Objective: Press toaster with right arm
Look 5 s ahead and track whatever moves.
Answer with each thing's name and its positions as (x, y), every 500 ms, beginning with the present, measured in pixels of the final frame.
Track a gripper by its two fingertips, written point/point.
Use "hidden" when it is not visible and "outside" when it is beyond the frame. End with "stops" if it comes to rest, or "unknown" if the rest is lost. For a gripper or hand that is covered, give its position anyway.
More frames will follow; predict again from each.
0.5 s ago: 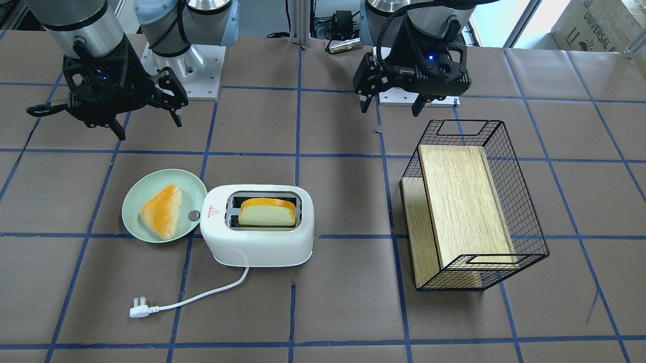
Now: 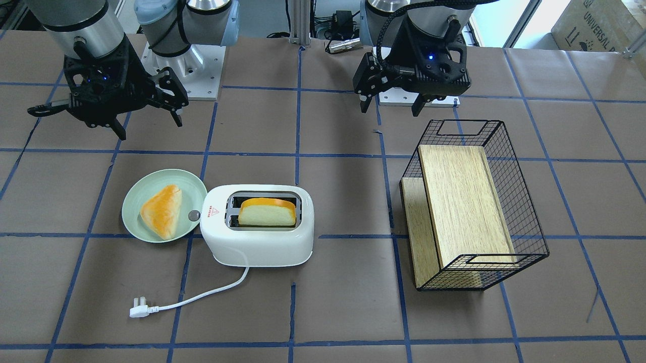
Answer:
left gripper: (124, 139)/(181, 126) (134, 159)/(180, 138) (144, 178)/(179, 151) (166, 192)/(185, 180) (185, 207)/(191, 207) (189, 219)/(194, 219) (190, 224)/(195, 223) (181, 206)/(190, 200) (173, 187)/(184, 178) (159, 169)/(182, 160) (143, 151)/(182, 145)

